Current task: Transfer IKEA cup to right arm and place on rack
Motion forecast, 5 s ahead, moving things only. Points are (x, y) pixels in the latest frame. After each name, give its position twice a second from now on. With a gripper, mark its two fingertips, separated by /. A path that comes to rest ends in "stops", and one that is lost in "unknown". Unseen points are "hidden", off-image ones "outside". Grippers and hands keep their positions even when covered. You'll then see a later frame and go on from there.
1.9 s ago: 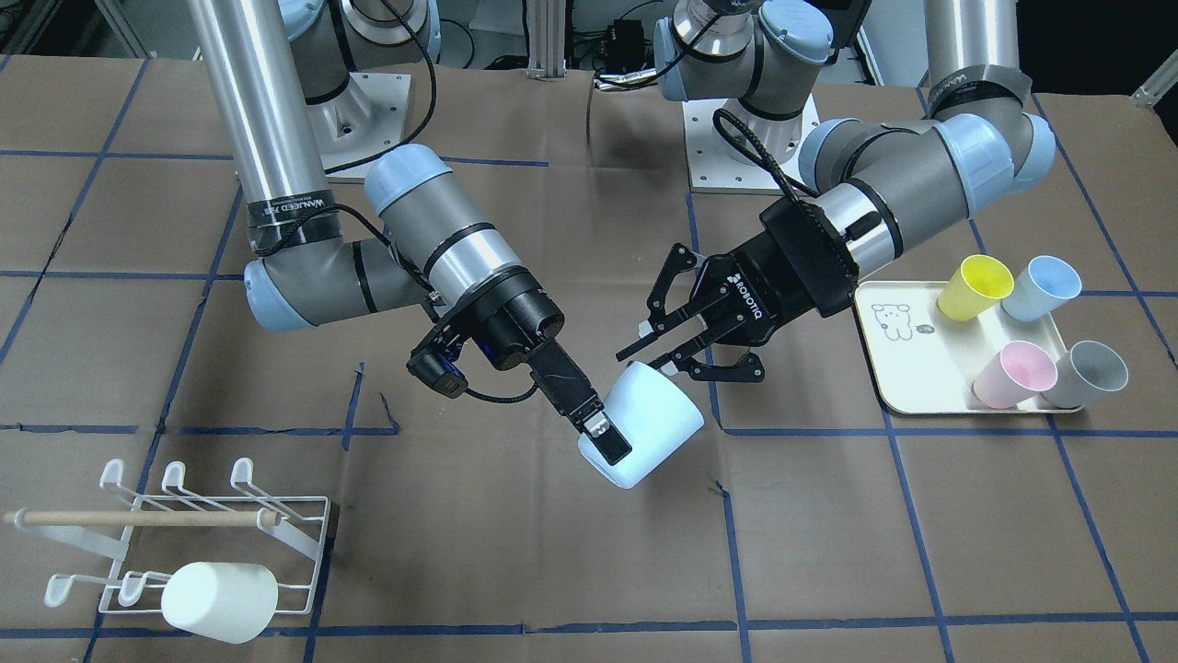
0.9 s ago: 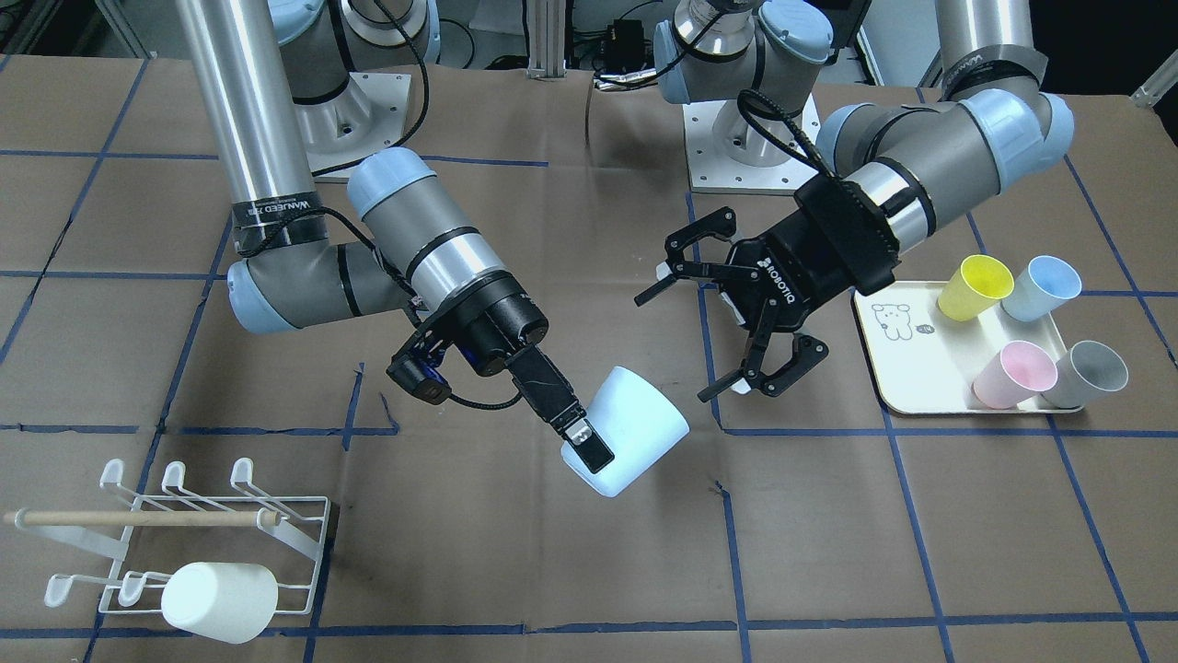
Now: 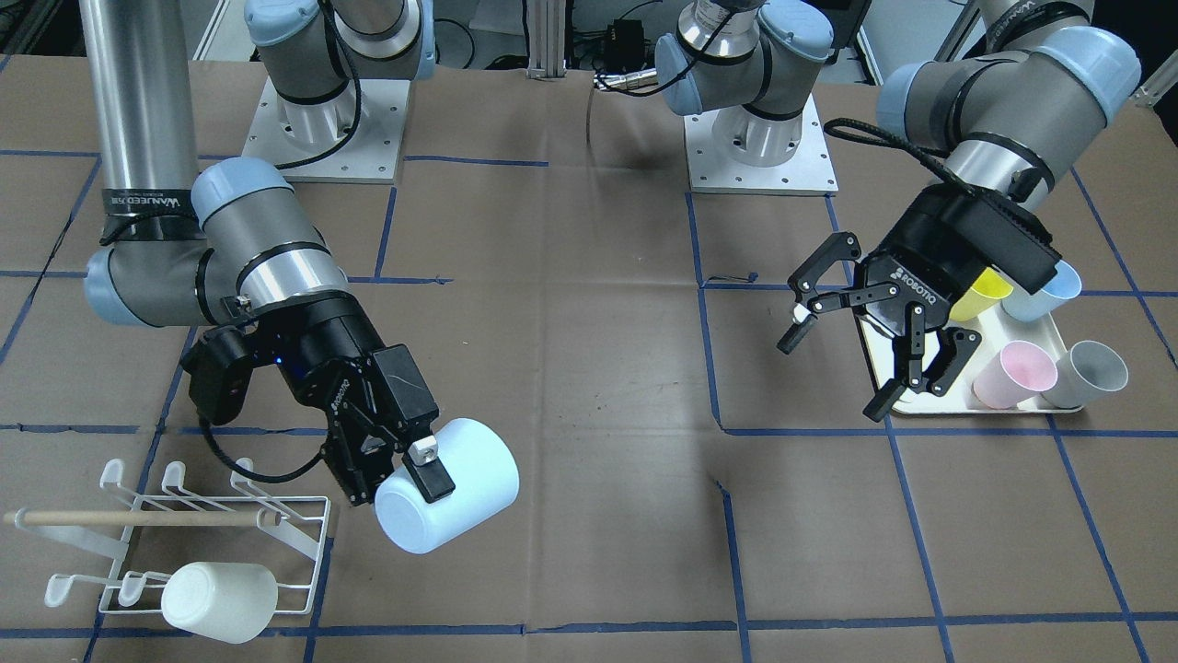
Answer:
pale blue cup: (447, 484) (241, 515) (62, 538) (2, 546) (9, 569) (17, 579) (26, 584) (34, 588) (40, 589) (44, 588) (55, 589)
robot's left gripper: (863, 416)/(783, 355) (880, 434)/(795, 404) (862, 379)/(774, 371) (861, 296)/(774, 293) (843, 256)/(759, 250) stops
robot's right gripper: (437, 498)/(409, 533) (288, 518)/(216, 564) (42, 540)/outside outside outside (6, 587)/outside (12, 598)/outside (30, 598)/outside (41, 600)/outside (50, 598)/outside (52, 591)/outside

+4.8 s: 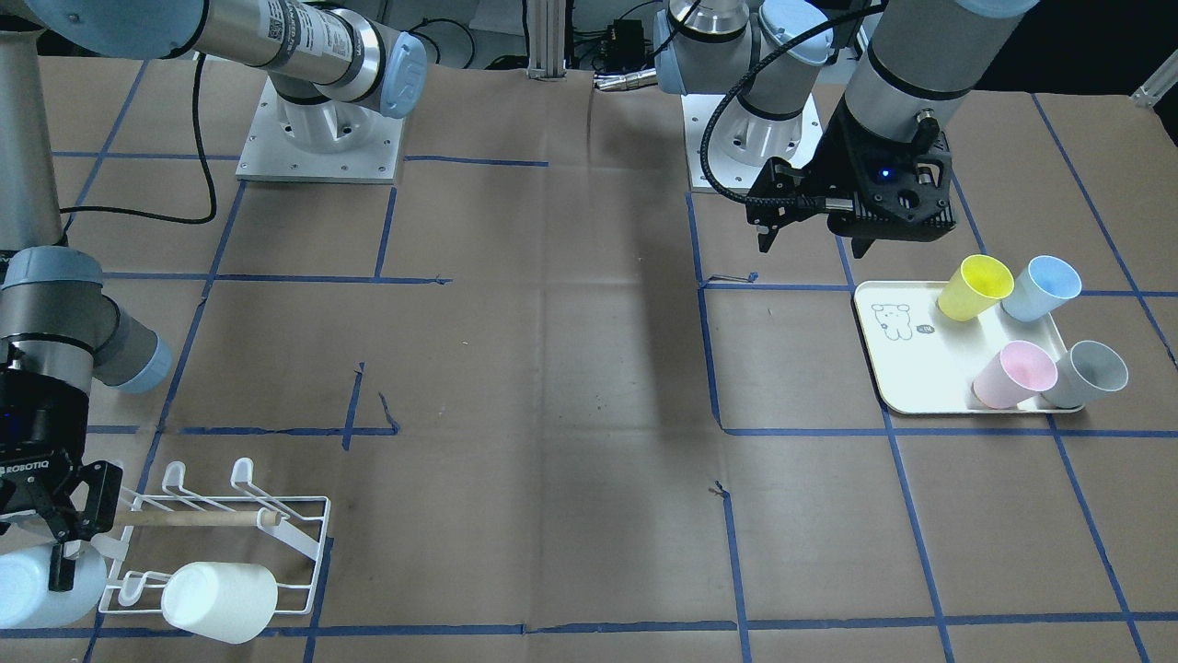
pale blue cup: (46, 587) (69, 591) (91, 595) stops
robot's right gripper: (49, 595)/outside (62, 582)/outside (38, 577)/outside (6, 542)/outside (9, 508)/outside (131, 431)/(33, 426) (257, 306)/(167, 310) (305, 174)/(217, 181) (325, 173)/(238, 174) (366, 210)/(278, 216) (370, 221)/(284, 228)

